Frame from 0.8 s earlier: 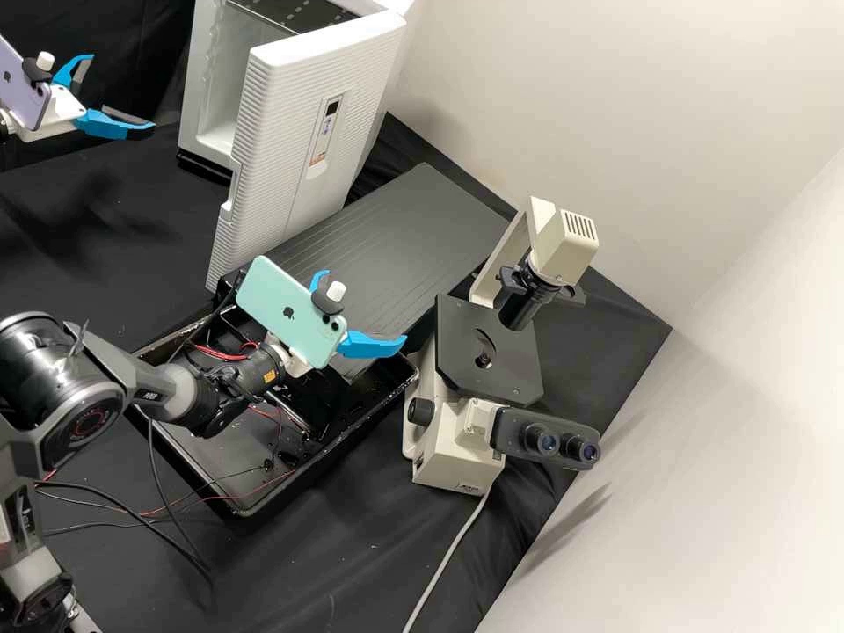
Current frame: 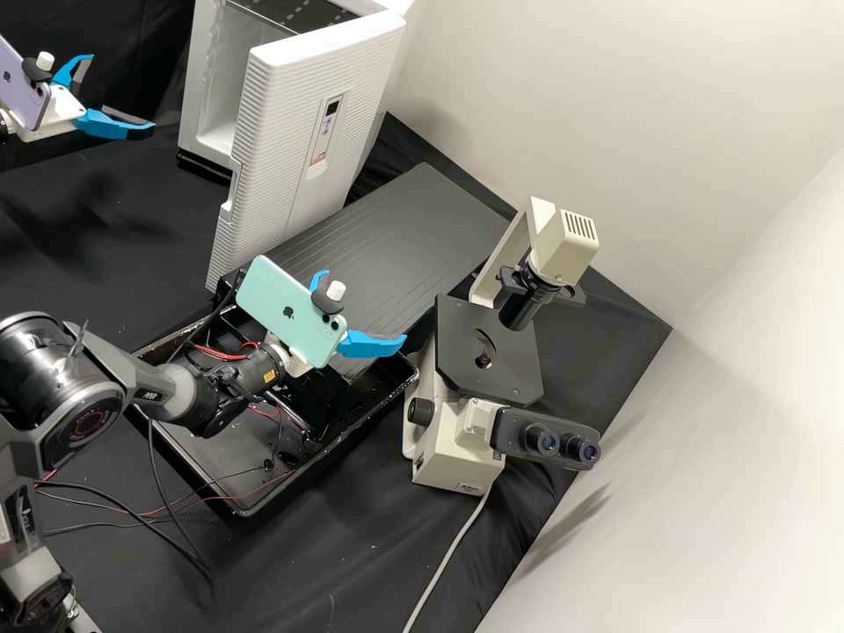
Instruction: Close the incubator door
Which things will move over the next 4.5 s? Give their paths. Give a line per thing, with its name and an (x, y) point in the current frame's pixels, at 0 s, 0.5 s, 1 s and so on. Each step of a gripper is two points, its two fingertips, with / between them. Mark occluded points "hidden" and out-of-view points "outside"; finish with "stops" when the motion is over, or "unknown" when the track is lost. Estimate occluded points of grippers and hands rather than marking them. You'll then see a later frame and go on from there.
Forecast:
white ribbed incubator door: (299, 142) (299, 142) (299, 142) (299, 142) (299, 142) (299, 142) (290, 135) (282, 122) (279, 110) (276, 98)
robot's right gripper: (373, 311)/(365, 303) (371, 306)/(362, 299) (383, 288)/(374, 280) (405, 225)/(396, 219) (426, 178)/(417, 174) (434, 132)/(425, 128) (440, 99)/(431, 96) (387, 47)/(377, 47) (365, 30)/(355, 31) (363, 34)/(353, 34)

